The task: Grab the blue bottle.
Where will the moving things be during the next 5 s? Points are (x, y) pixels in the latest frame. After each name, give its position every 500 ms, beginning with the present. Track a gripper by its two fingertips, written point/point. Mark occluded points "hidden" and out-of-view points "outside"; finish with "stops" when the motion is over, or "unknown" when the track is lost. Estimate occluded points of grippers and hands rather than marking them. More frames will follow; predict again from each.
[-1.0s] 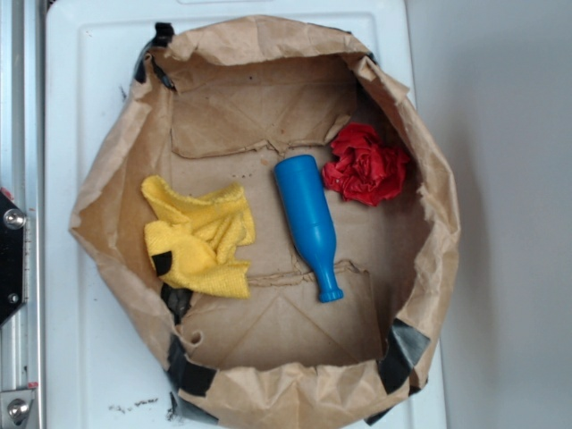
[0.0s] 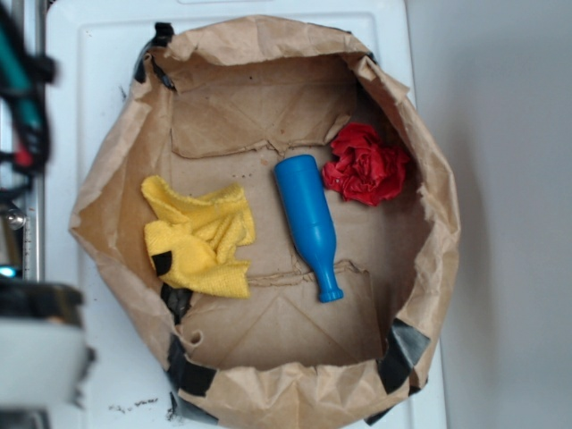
black robot gripper: outside outside (188, 331)/(259, 206) (211, 309)/(281, 194) (250, 273)/(317, 174) (281, 300)/(346, 211) (290, 301)/(357, 217) (295, 301)/(364, 219) (299, 299)/(368, 219) (294, 285)/(365, 212) (284, 262)/(359, 201)

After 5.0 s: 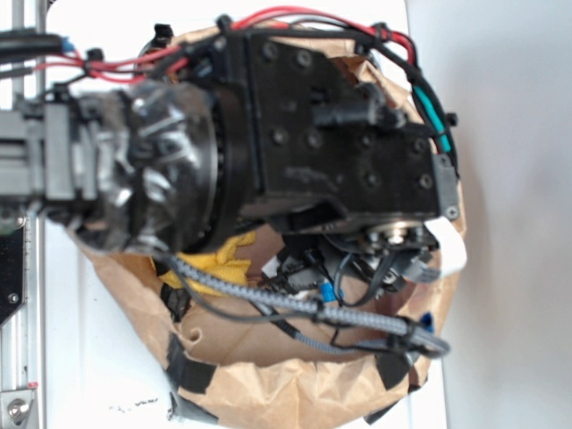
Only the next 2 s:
blue plastic bottle: (309, 223) (309, 223) hidden (317, 220) (293, 229)
black robot gripper: (284, 262)/(359, 201) (268, 255)/(336, 193) (279, 250)/(340, 195) (297, 249)/(344, 206) (273, 265)/(324, 214)

